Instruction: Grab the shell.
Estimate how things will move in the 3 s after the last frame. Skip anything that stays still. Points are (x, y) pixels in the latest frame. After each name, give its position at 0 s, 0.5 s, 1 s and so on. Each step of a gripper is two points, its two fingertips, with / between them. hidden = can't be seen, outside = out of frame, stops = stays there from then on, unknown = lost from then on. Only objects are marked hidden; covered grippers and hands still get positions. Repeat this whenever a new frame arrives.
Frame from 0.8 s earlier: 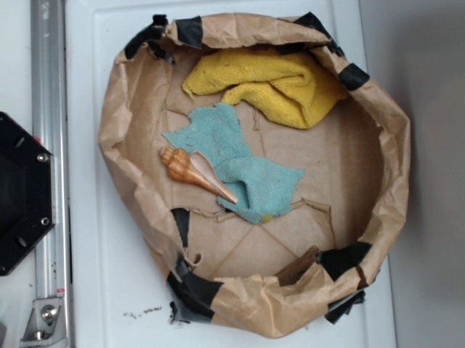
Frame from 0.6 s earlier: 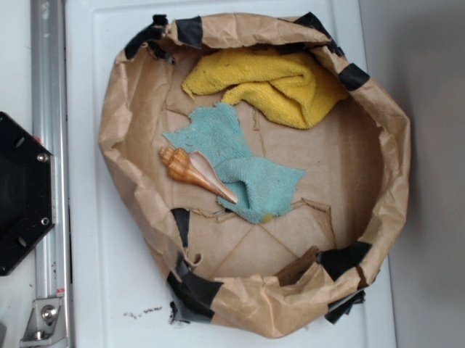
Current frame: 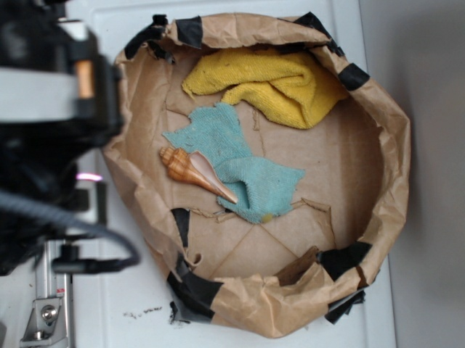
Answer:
black robot gripper: (51, 178)/(51, 120) (163, 164)/(174, 119) (185, 181)/(199, 136) (191, 191)/(208, 152) (201, 198)/(214, 168) (228, 203)/(235, 179) (276, 203)/(280, 171)

